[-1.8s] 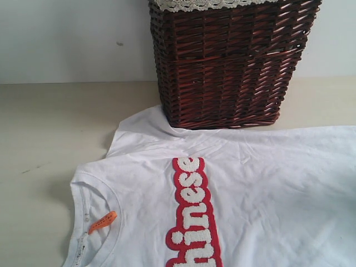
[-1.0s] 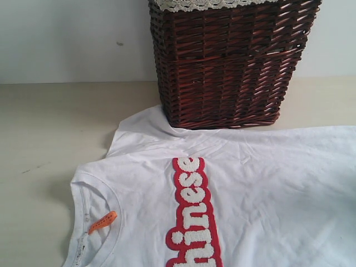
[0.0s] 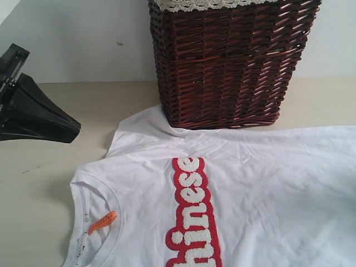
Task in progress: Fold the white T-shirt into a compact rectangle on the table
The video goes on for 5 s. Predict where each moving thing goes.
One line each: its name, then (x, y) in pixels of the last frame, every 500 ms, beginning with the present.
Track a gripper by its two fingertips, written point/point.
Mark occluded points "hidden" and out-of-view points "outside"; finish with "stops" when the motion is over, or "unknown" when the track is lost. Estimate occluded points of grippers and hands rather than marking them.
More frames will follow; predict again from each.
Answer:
robot's left gripper: (76, 132)/(76, 133) (57, 178)/(46, 217) (85, 167)/(69, 215) (94, 199)/(84, 242) (108, 194)/(99, 237) (113, 196)/(101, 241) (109, 207)/(97, 251) (109, 211)/(99, 254) (109, 210)/(99, 254) (108, 218)/(91, 262) (108, 214)/(98, 256)

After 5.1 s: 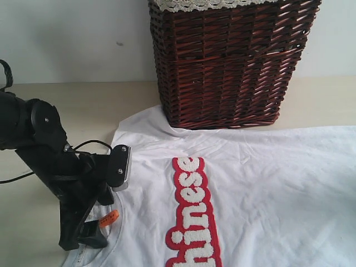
white T-shirt with red lettering: (220, 209) (219, 208) (219, 208) (219, 209) (219, 209) (219, 209) (219, 209) (219, 209) (219, 210) (218, 209) (213, 204)
robot's left gripper: (109, 211)/(100, 253) (108, 214)/(104, 241) (101, 232)/(101, 234) (101, 231)/(101, 233) (103, 231)/(103, 232) (104, 230)/(104, 231) (104, 230)/(104, 231) (104, 230)/(104, 231) (103, 230)/(103, 231) (104, 228)/(104, 229) (93, 186)/(93, 187)

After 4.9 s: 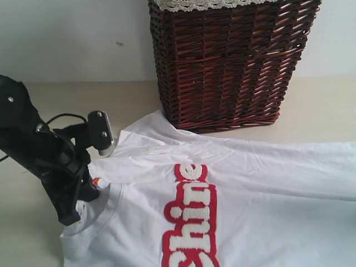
white T-shirt with red lettering: (214, 206) (209, 195) (197, 120) (182, 83) (172, 87) (165, 118) (171, 193) (173, 219) (174, 220) (182, 241) (189, 261)
robot's left gripper: (96, 198)/(96, 200) (77, 157)/(77, 159) (34, 84)/(35, 85) outside outside outside outside outside outside stops

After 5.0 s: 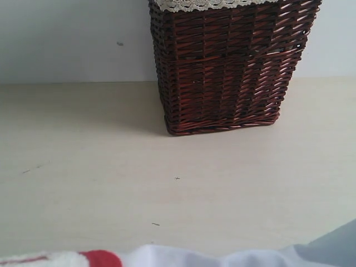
white T-shirt with red lettering: (189, 261) (191, 246) (189, 225) (181, 198) (171, 175) (153, 173) (134, 171) (121, 167) (120, 165) (120, 166) (122, 169)
robot's left gripper: outside outside outside outside (43, 121)/(44, 122) (41, 97)/(43, 98) (46, 86)/(47, 87) (36, 65)/(42, 69) (36, 56)/(41, 60) (44, 79)/(49, 83) (58, 116)/(59, 117)

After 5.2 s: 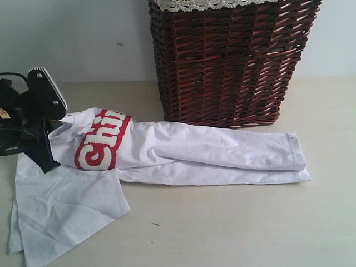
robot's left gripper: (61, 124)/(61, 125) (55, 97)/(63, 109) outside outside outside outside stops
robot's right gripper: outside outside outside outside outside outside outside (312, 221)/(312, 221) (272, 167)/(272, 167) (275, 175)/(276, 175) (274, 129)/(274, 129)

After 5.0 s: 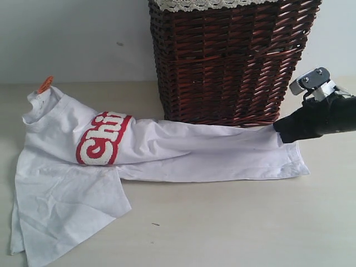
white T-shirt with red lettering: (123, 166) (123, 166) (124, 166) (126, 167) (155, 182) (155, 182) (160, 181) (173, 177) (175, 176) (181, 177) (188, 177)
robot's right gripper: (274, 129)/(274, 129) (281, 133)/(281, 133) (275, 169)/(275, 169) (279, 194)/(279, 194) (306, 219)/(306, 219) (280, 132)/(280, 132) (298, 151)/(298, 151) (313, 126)/(313, 126) (203, 151)/(203, 150) (195, 183)/(195, 183) (217, 169)/(217, 169)

